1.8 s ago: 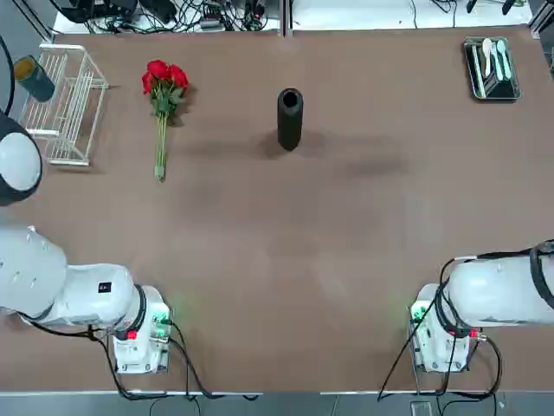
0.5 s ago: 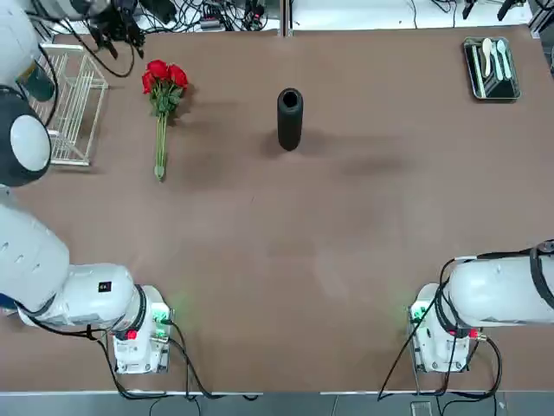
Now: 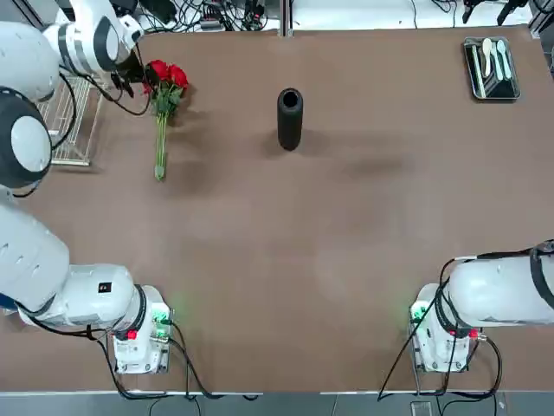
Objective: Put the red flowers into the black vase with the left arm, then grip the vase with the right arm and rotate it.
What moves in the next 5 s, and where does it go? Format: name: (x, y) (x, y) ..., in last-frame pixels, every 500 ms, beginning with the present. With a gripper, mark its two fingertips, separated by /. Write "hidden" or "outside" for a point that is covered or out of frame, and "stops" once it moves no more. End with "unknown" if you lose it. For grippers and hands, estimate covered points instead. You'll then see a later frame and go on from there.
red rose bouquet: (163, 106) (163, 106) (163, 106) (163, 106) (163, 105) (161, 103) (156, 92) (151, 64) (141, 36) (144, 20) (168, 12)
left gripper: (132, 96)/(157, 94) (140, 122)/(164, 119) (145, 135)/(167, 132) (149, 138)/(169, 135) (154, 140)/(167, 137) (157, 136)/(165, 135) (157, 124)/(163, 123) (156, 97)/(162, 96) (157, 66)/(163, 64) (163, 46)/(170, 43) (180, 40)/(187, 37)

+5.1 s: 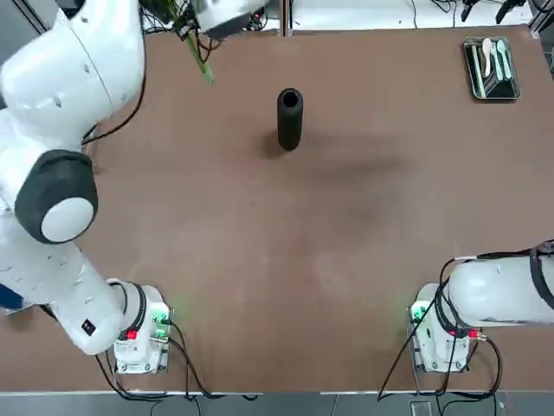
red rose bouquet: (173, 10) (219, 17) (242, 23) (263, 26) (276, 29) (280, 33) (283, 37) (285, 42) (285, 48) (285, 54) (286, 60)
left gripper: (183, 39)/(190, 36) (224, 47)/(232, 44) (244, 54)/(251, 52) (264, 59)/(271, 57) (276, 60)/(285, 59) (279, 62)/(288, 61) (281, 65)/(290, 64) (282, 69)/(291, 68) (282, 75)/(291, 74) (282, 81)/(291, 79) (282, 87)/(291, 84)
right gripper: (462, 22)/(498, 23) (466, 23)/(501, 25) (469, 23)/(503, 26) (473, 23)/(507, 27) (484, 24)/(518, 29) (487, 24)/(521, 29) (492, 20)/(526, 27) (493, 20)/(528, 28) (492, 22)/(527, 29) stops

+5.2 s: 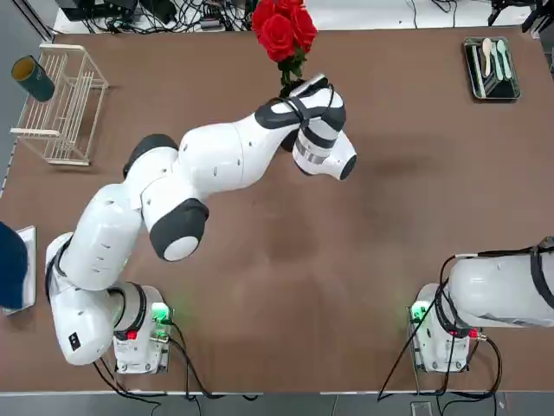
red rose bouquet: (287, 62) (287, 66) (287, 68) (284, 67) (288, 77) (288, 76) (282, 81) stops
left gripper: (282, 89)/(291, 87) (283, 93)/(292, 90) (283, 94)/(293, 90) (283, 95)/(293, 90) (286, 100)/(298, 91) (286, 101)/(304, 85) (292, 108)/(313, 94) (304, 87)/(324, 75) (310, 54)/(332, 38) outside outside
right gripper: (490, 25)/(524, 32) (483, 23)/(518, 29) (474, 23)/(507, 27) (473, 21)/(506, 23) (472, 21)/(506, 23) (471, 21)/(505, 23) (466, 21)/(499, 22) (456, 20)/(489, 22) (434, 21)/(465, 24) (377, 37)/(403, 37) (338, 59)/(362, 61)

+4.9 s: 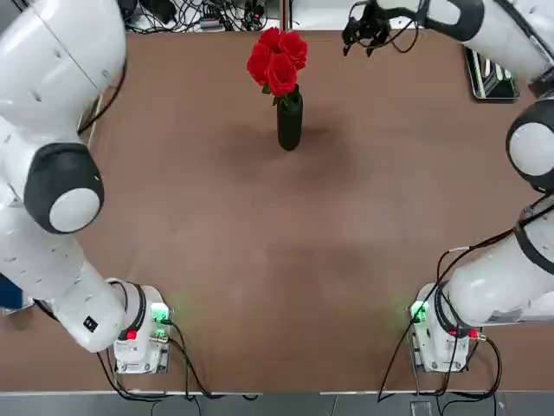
red rose bouquet: (282, 81) (282, 81) (281, 81) (281, 81) (281, 80) (283, 80) (287, 75) (288, 74) (291, 75) (293, 81) (298, 84)
black vase: (290, 120) (290, 120) (290, 120) (290, 120) (290, 120) (291, 119) (293, 117) (288, 116) (293, 118) (303, 114) (307, 109)
left gripper: outside outside outside (117, 23)/(151, 19) (119, 27)/(152, 23) (117, 29)/(151, 26) (104, 25)/(138, 22) (98, 23)/(131, 20) (92, 21)/(126, 18) stops
right gripper: (345, 55)/(369, 56) (311, 74)/(333, 79) (299, 84)/(319, 94) (295, 88)/(316, 101) (293, 92)/(314, 107) (292, 92)/(313, 107) (289, 91)/(310, 105) (287, 90)/(308, 103) (289, 90)/(310, 102) (293, 89)/(315, 98) (296, 87)/(319, 94)

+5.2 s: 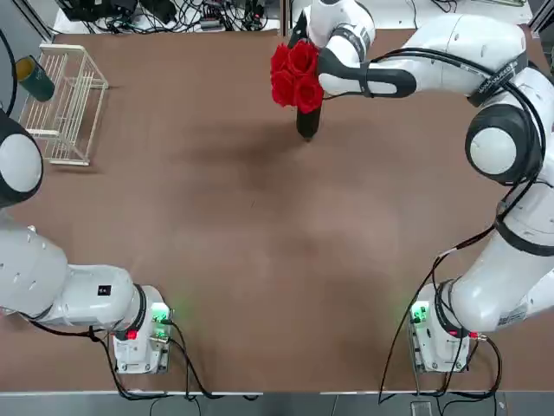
right gripper: (298, 86)/(320, 92) (296, 90)/(319, 94) (295, 91)/(319, 96) (295, 91)/(319, 96) (296, 89)/(320, 94) (296, 88)/(321, 92) (295, 85)/(322, 90) (296, 81)/(323, 86) (296, 77)/(324, 83) (296, 74)/(324, 80) (297, 66)/(325, 73)

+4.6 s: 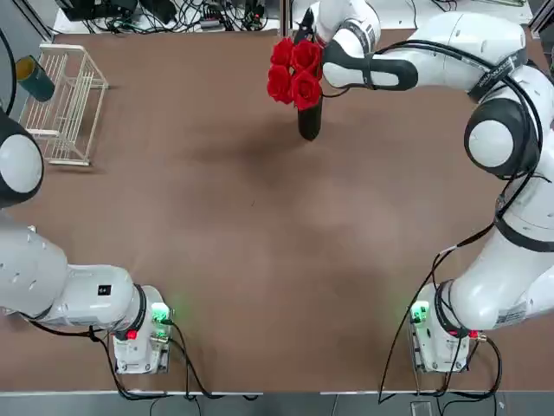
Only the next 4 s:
right gripper: (296, 74)/(325, 80) (298, 64)/(325, 72) (301, 55)/(325, 65) (310, 44)/(332, 59) (358, 26)/(365, 39) (406, 5)/(414, 13) (430, 7)/(446, 12) (448, 14)/(473, 17) (466, 22)/(499, 23)

